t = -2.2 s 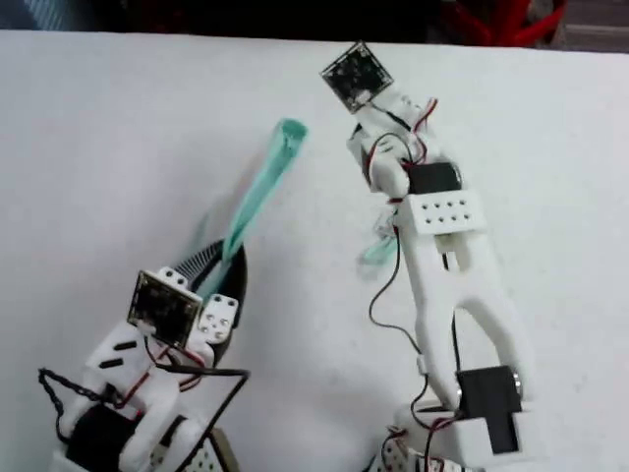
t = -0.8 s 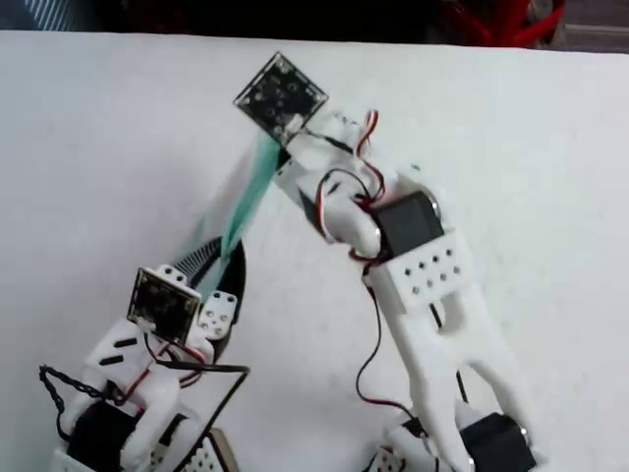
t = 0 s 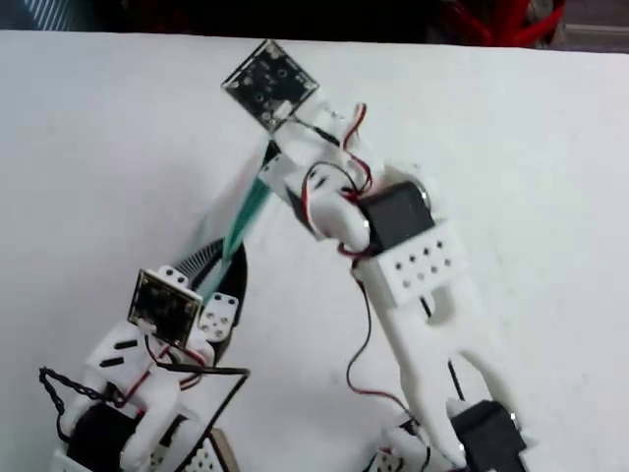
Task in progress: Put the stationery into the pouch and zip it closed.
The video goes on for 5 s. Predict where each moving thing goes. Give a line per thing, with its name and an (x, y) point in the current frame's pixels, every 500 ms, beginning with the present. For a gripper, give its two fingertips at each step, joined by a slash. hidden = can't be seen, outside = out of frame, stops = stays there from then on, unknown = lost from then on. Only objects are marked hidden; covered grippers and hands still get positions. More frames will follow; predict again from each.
clear mesh pouch with teal trim: (236, 211) (254, 207) (275, 202) (302, 206) (318, 224) (324, 239) stops
left gripper: (225, 238)/(243, 241) (243, 225)/(257, 232) (268, 214)/(280, 225) (321, 217)/(331, 232) (333, 236)/(360, 251) (304, 186)/(332, 187) (136, 134)/(153, 135) (77, 141)/(87, 143) (104, 188)/(112, 189) (137, 249)/(143, 249) (156, 302)/(163, 303)
right gripper: (272, 137)/(289, 124) (348, 119)/(369, 109) (425, 119)/(449, 113) (487, 184)/(507, 184) (472, 211)/(491, 210) (466, 216)/(485, 215) (435, 178)/(458, 174) (430, 201)/(453, 196) (443, 270)/(466, 263) (426, 273)/(447, 266) (388, 297)/(407, 290)

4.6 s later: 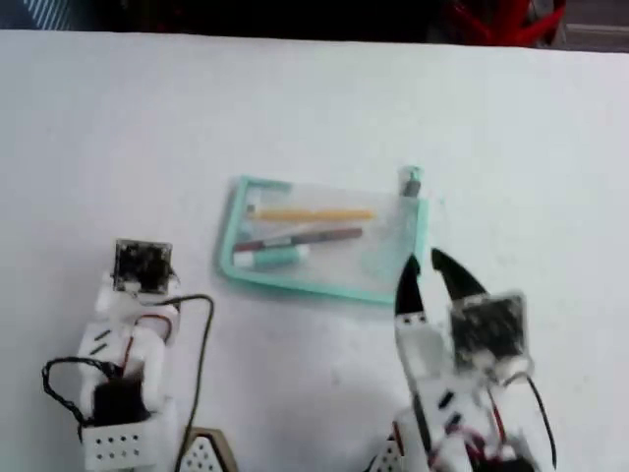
left gripper: (144, 265)/(151, 265) (159, 312)/(166, 313) stops
right gripper: (413, 254)/(433, 248) (382, 308)/(401, 301) (392, 324)/(411, 318) stops

